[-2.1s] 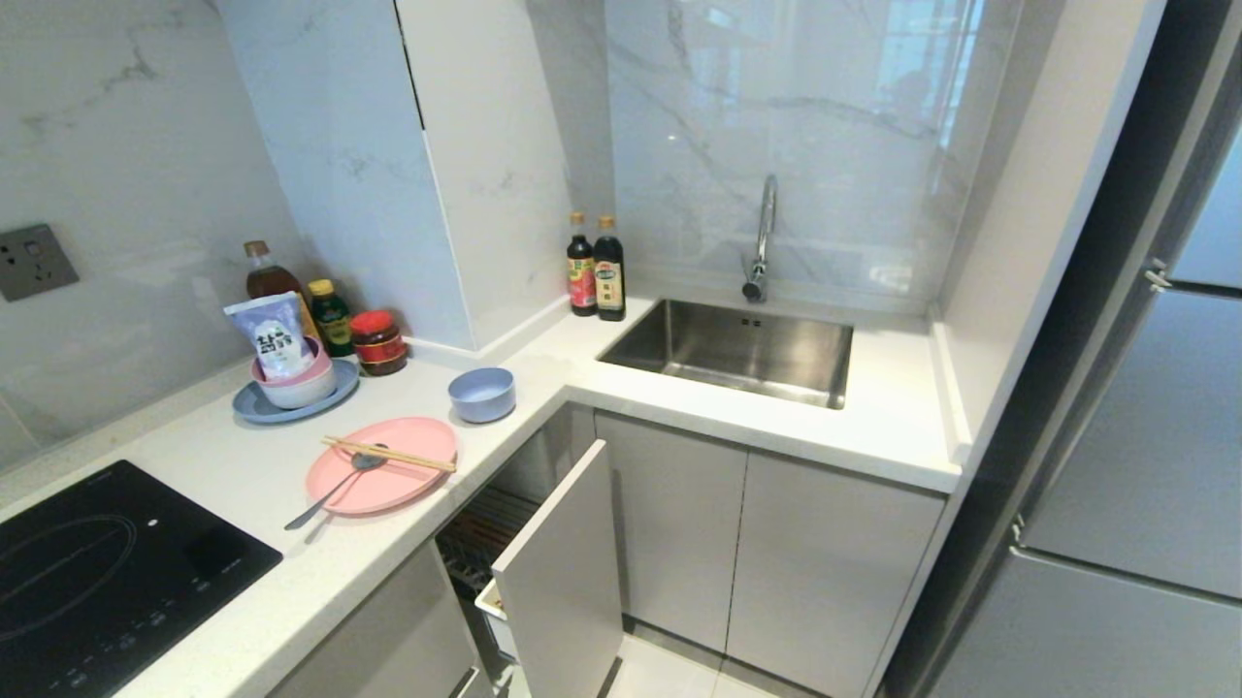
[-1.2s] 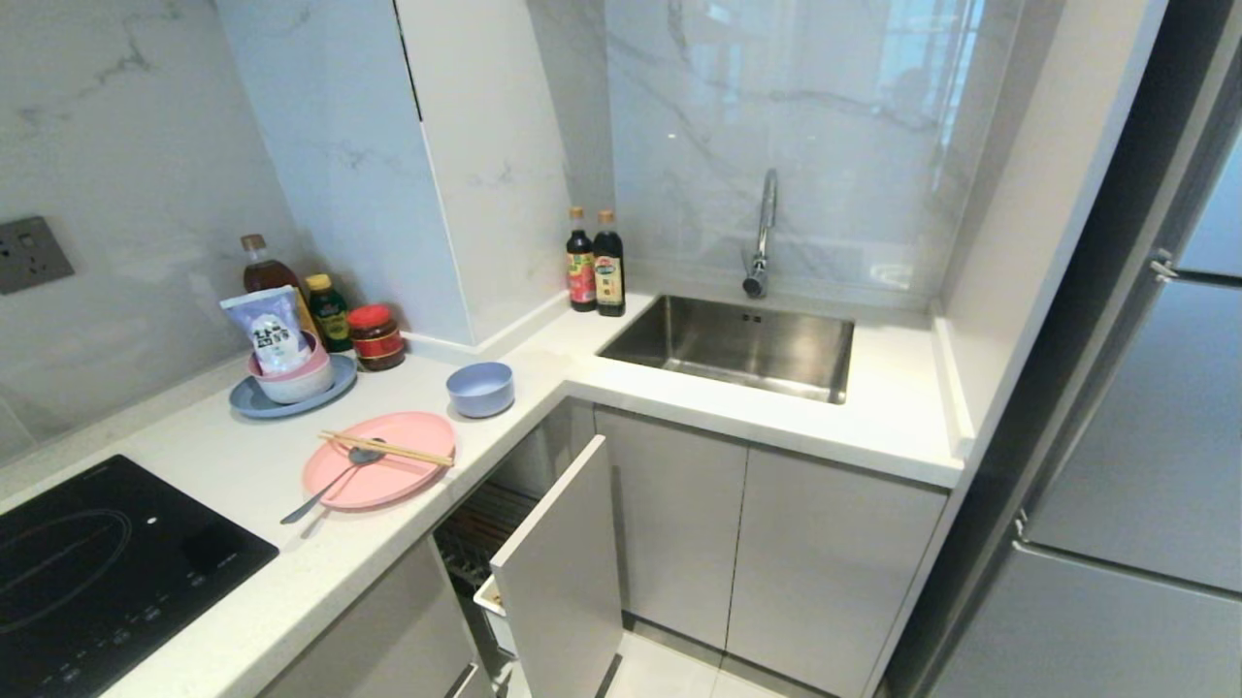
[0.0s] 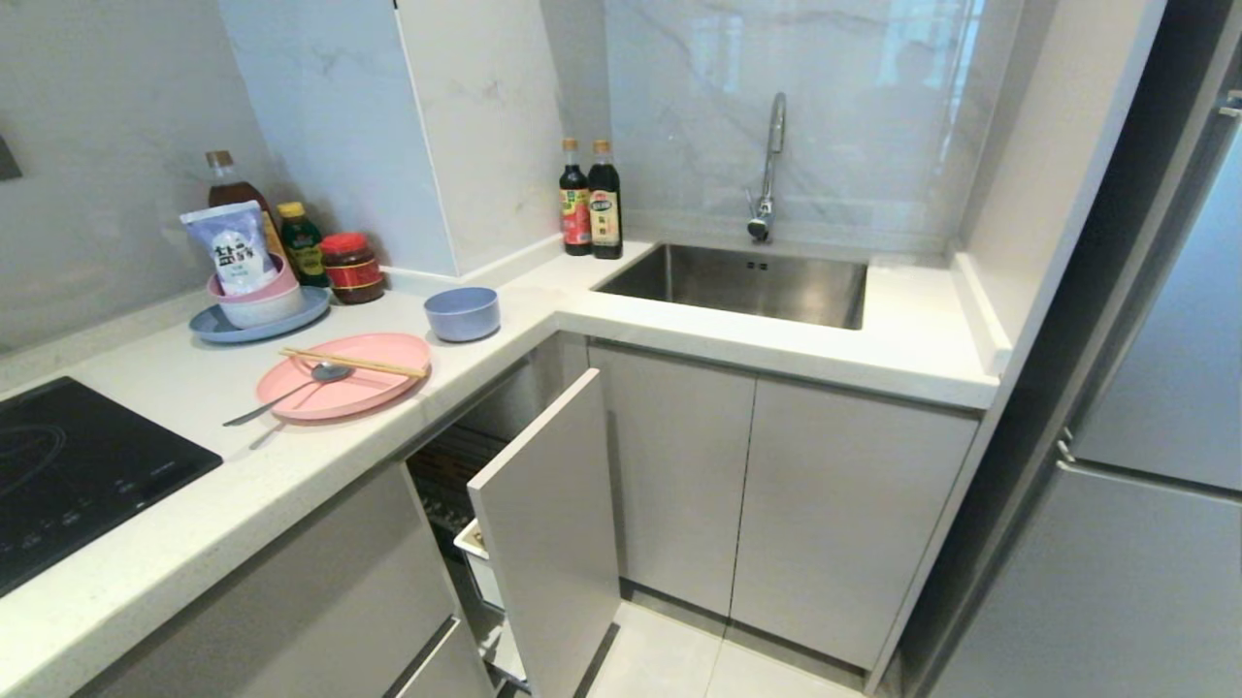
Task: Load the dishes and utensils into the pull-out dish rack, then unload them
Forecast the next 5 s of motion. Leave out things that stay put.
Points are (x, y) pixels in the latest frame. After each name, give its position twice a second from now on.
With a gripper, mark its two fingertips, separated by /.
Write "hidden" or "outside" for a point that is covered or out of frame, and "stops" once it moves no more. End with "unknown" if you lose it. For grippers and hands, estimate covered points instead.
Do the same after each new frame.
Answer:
robot's left gripper: outside outside outside outside outside outside (90, 148)/(93, 148) (398, 327)/(400, 327) (441, 378)/(442, 378) (456, 410)/(457, 410) (478, 440)/(480, 440)

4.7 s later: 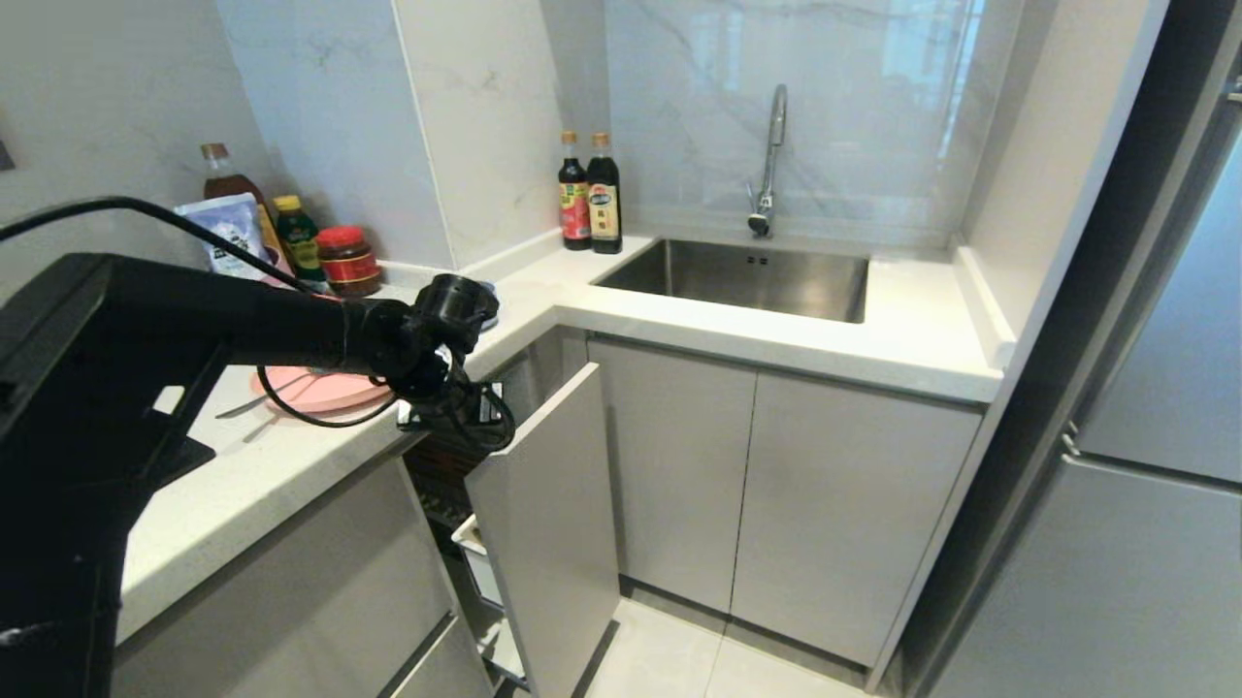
pull-out dish rack drawer: (512, 529) (512, 529) (530, 536) (548, 543) (559, 547) (575, 552) (593, 557) (604, 562) stops
robot's left gripper: (465, 427)/(467, 427) (491, 448)/(492, 448) (519, 457)/(520, 457) (552, 469)/(553, 469) (588, 483)/(589, 483) (618, 500)/(619, 500) (645, 521)/(647, 521) (675, 550)/(677, 550) (683, 557)/(684, 557) (643, 518)/(644, 518) (568, 406)/(569, 406)

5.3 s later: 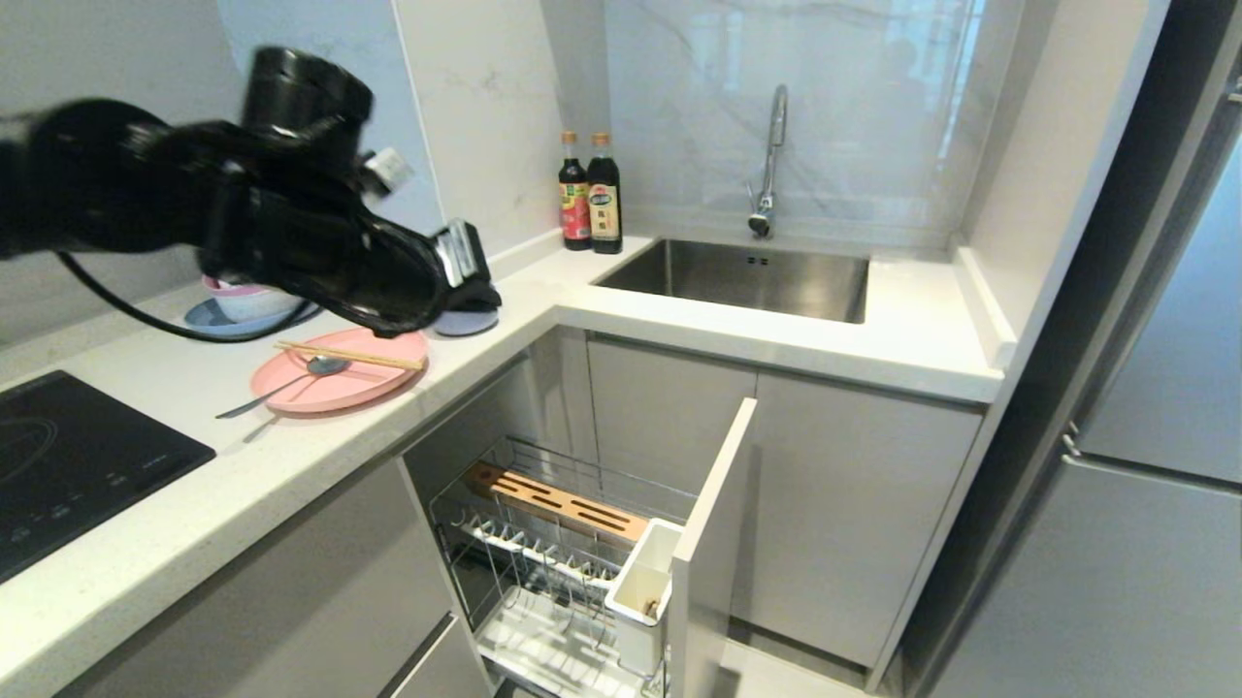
pull-out dish rack drawer: (607, 564) (607, 564) (607, 564) (607, 564) (607, 564) (607, 564) (606, 556) (600, 537) (594, 517) (588, 495) (582, 472)
blue bowl: (460, 308) (460, 308) (460, 308) (460, 308) (460, 308) (460, 308) (452, 295) (432, 262) (399, 221) (356, 175) (296, 120)
robot's left gripper: (497, 307)/(499, 306) (70, 70)/(72, 69) outside outside outside outside stops

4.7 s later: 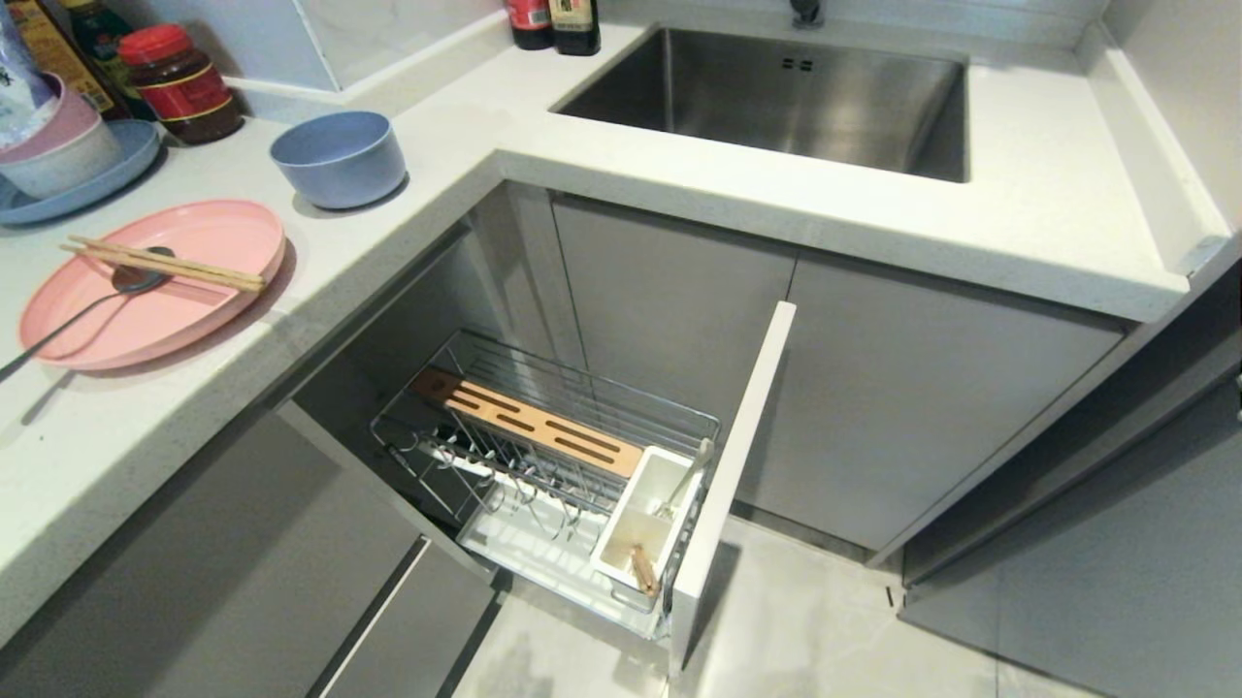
pull-out dish rack drawer: (586, 487) (581, 465) stops
blue bowl: (340, 159) (274, 101) (252, 85) (245, 80) stops
robot's left gripper: outside outside outside outside outside outside (71, 9)/(73, 9) (172, 62)/(174, 62) (195, 49)/(234, 45) (185, 33)/(290, 35) (212, 28)/(339, 48)

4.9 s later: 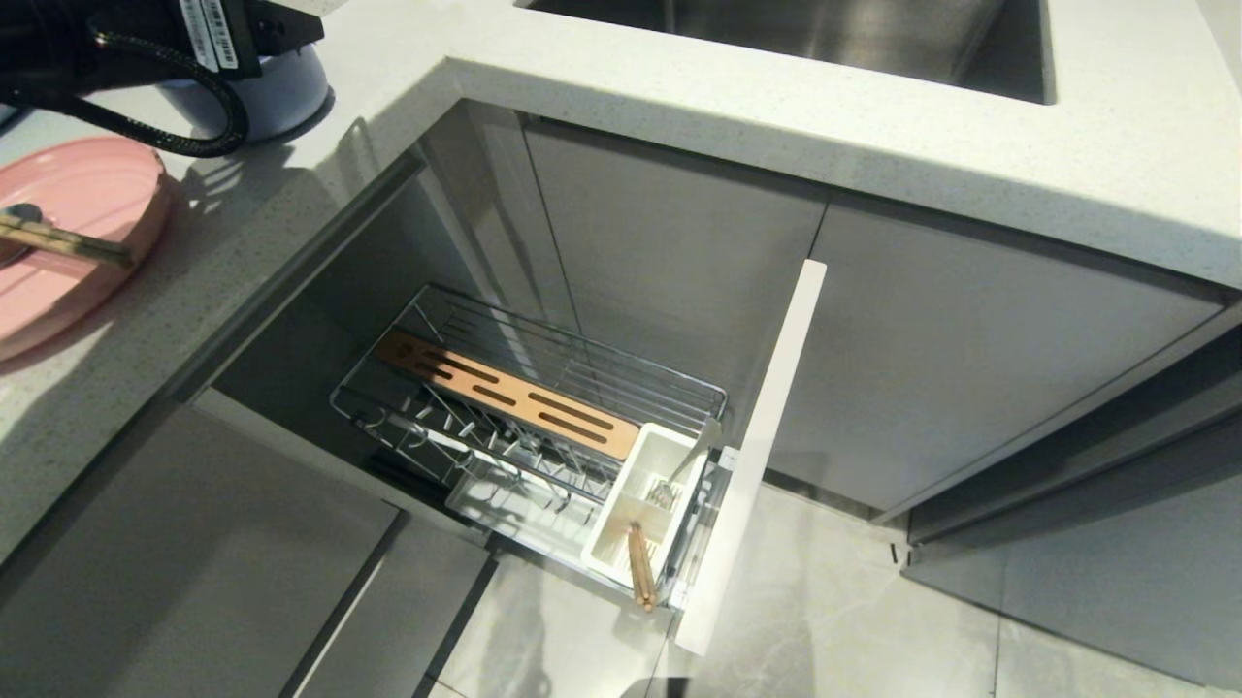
blue bowl: (241, 76) (241, 76) hidden hidden hidden hidden hidden hidden hidden (578, 264) (597, 297)
robot's left gripper: (207, 26)/(333, 43) (244, 52)/(371, 75) (267, 51)/(394, 80) (287, 61)/(392, 86) (349, 69)/(352, 70) (365, 37)/(370, 38) outside outside (480, 15)/(483, 9) (588, 171)/(590, 167) (627, 258)/(629, 255)

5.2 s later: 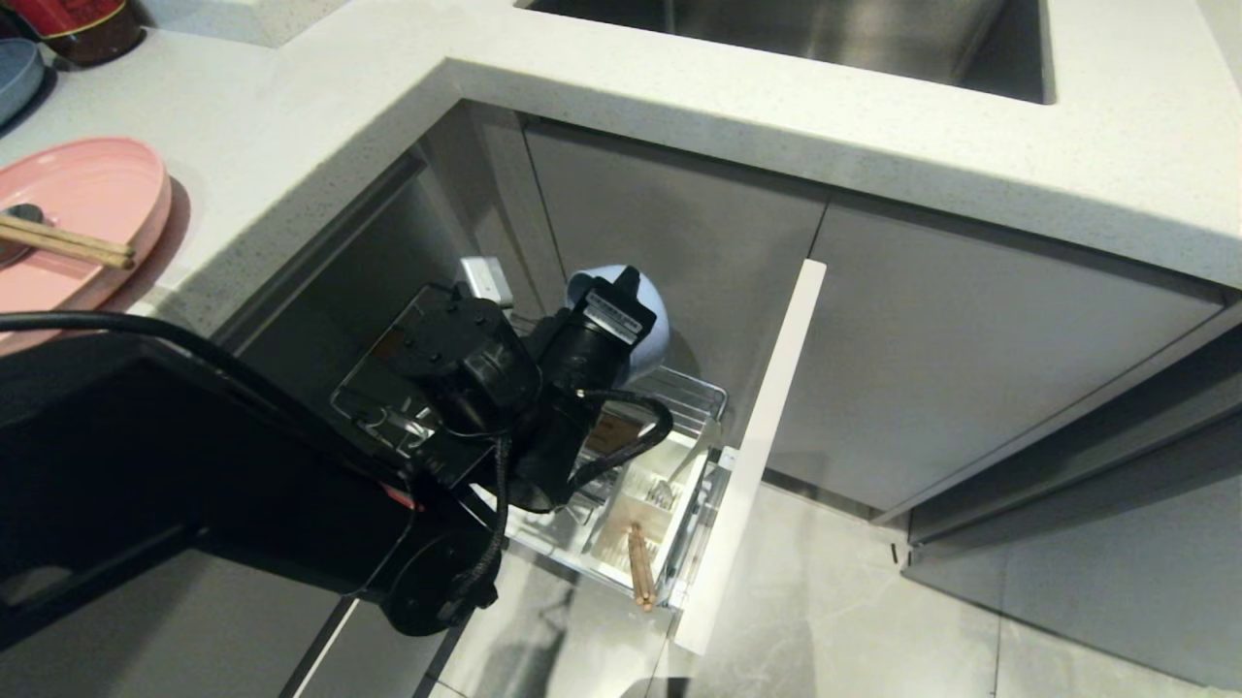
blue bowl: (611, 322) (616, 360) (600, 353) (600, 351) (597, 353) (599, 359) (596, 366) (592, 370) stops
robot's left gripper: (635, 281)/(637, 279) (637, 331)/(639, 329) (620, 324)/(622, 322) (614, 321)/(616, 319) (605, 322)/(607, 319) (607, 334)/(609, 332) (606, 336)/(608, 332) (593, 348)/(611, 309) (563, 345)/(589, 285) (558, 335)/(584, 278) (558, 258)/(559, 257)

